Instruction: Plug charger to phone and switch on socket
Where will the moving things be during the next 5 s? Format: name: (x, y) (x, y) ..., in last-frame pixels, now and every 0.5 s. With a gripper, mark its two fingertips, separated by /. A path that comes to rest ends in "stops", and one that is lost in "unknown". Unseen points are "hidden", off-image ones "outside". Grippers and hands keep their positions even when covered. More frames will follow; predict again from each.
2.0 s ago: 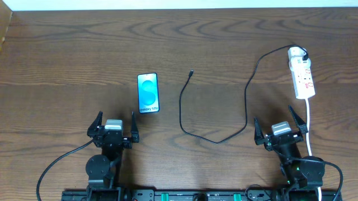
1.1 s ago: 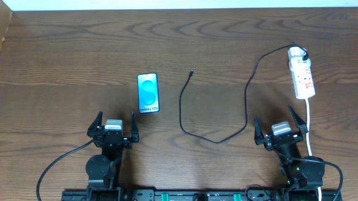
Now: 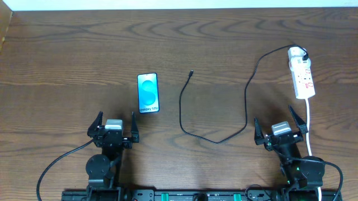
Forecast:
robot's left gripper: (103, 112)/(133, 115) (104, 113)/(133, 116) (106, 112)/(135, 115) (103, 100)/(134, 104) (108, 83)/(139, 88) (120, 79)/(149, 83) (121, 81)/(149, 82) (118, 76)/(146, 72) (129, 86)/(155, 84) (134, 90)/(158, 88) (138, 93)/(162, 93)

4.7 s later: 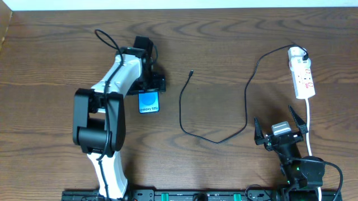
blue-screen smartphone: (148, 93) (147, 92) (147, 91) (147, 91) (148, 91) (149, 90) (149, 90) (150, 90) (150, 90) (151, 87) (153, 84)
robot's left gripper: (138, 92)/(161, 91) (137, 93)/(161, 93) (137, 91)/(161, 91) (138, 90)/(161, 93) (141, 91)/(159, 93) (141, 91)/(159, 91) (141, 91)/(159, 91) (141, 92)/(159, 91) (142, 91)/(160, 89) (144, 88)/(163, 84) (143, 85)/(161, 78)

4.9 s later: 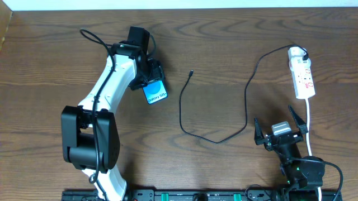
blue-screen smartphone: (152, 84) (157, 81) (162, 77) (167, 74) (168, 73) (163, 77) (151, 85) (150, 88) (152, 88) stops
robot's left gripper: (143, 83)/(161, 77) (146, 86)/(160, 73) (157, 85)/(165, 67) (168, 83)/(173, 62) (171, 81)/(174, 60) (159, 85)/(166, 66) (142, 93)/(151, 76) (143, 94)/(154, 78) (145, 94)/(156, 78) stops
robot's right gripper: (257, 118)/(288, 107) (257, 118)/(288, 107) (257, 118)/(288, 107) (257, 118)/(288, 107) (257, 118)/(288, 107) (257, 118)/(288, 107) (257, 118)/(288, 107) (257, 118)/(288, 107) (250, 118)/(281, 102) (240, 103)/(263, 75) (236, 77)/(250, 61)

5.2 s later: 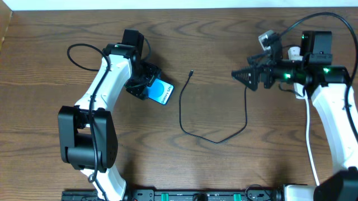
blue-screen smartphone: (154, 89) (157, 89) (162, 87) (166, 86) (168, 85) (169, 85) (173, 73) (178, 58) (182, 42) (180, 41) (179, 40)
robot's left gripper: (147, 95)/(158, 79) (150, 95)/(160, 79) (155, 95)/(164, 77) (164, 93)/(171, 75) (166, 93)/(173, 75) (166, 94)/(173, 74) (170, 82)/(178, 61) (181, 50)/(188, 33) (176, 44)/(181, 31) (174, 42)/(178, 31) (175, 39)/(177, 31)
robot's right gripper: (233, 72)/(247, 60) (199, 70)/(209, 72) (180, 77)/(192, 81) (168, 84)/(178, 86) (170, 84)/(176, 86) (173, 85)/(173, 85) (185, 63)/(185, 63) (184, 43)/(184, 43) (184, 42)/(184, 42) (181, 42)/(181, 42) (181, 41)/(181, 41)

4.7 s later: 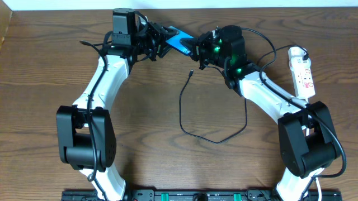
blue-screen smartphone: (180, 41) (178, 40) (176, 38) (175, 38) (173, 38) (162, 38) (150, 38) (137, 39) (128, 39) stops
robot's left gripper: (174, 41)/(178, 32) (174, 38)/(176, 29) (174, 36)/(175, 28) (177, 33)/(177, 32) (173, 32)/(173, 31) (163, 36)/(163, 35) (142, 34)/(142, 34) (129, 33)/(130, 33) stops
robot's right gripper: (181, 42)/(181, 42) (180, 42)/(180, 42) (178, 40)/(178, 40) (176, 39)/(176, 39) (167, 42)/(169, 53) (185, 46)/(194, 61) (194, 76)/(208, 83) (189, 64)/(199, 66) (186, 73)/(193, 75) (182, 77)/(188, 79) (181, 76)/(181, 76)

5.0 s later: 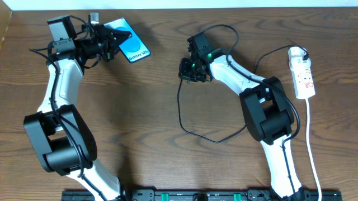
blue-screen smartphone: (128, 40) (129, 41) (131, 43) (135, 44) (139, 44) (139, 43) (141, 41) (142, 39) (143, 39) (146, 39) (146, 39)
robot's left gripper: (130, 35)/(130, 34) (132, 36)/(132, 35) (134, 37)/(134, 37) (142, 38)/(142, 38) (143, 38)/(143, 38) (142, 36)/(142, 36) (146, 33)/(146, 33) (146, 33)/(146, 32) (147, 33)/(147, 33) (150, 33)/(150, 33) (150, 33)/(150, 33)
robot's right gripper: (181, 76)/(181, 76) (185, 75)/(185, 75) (180, 80)/(180, 80) (162, 86)/(162, 86) (159, 81)/(159, 81) (158, 79)/(158, 79) (159, 75)/(159, 75) stops

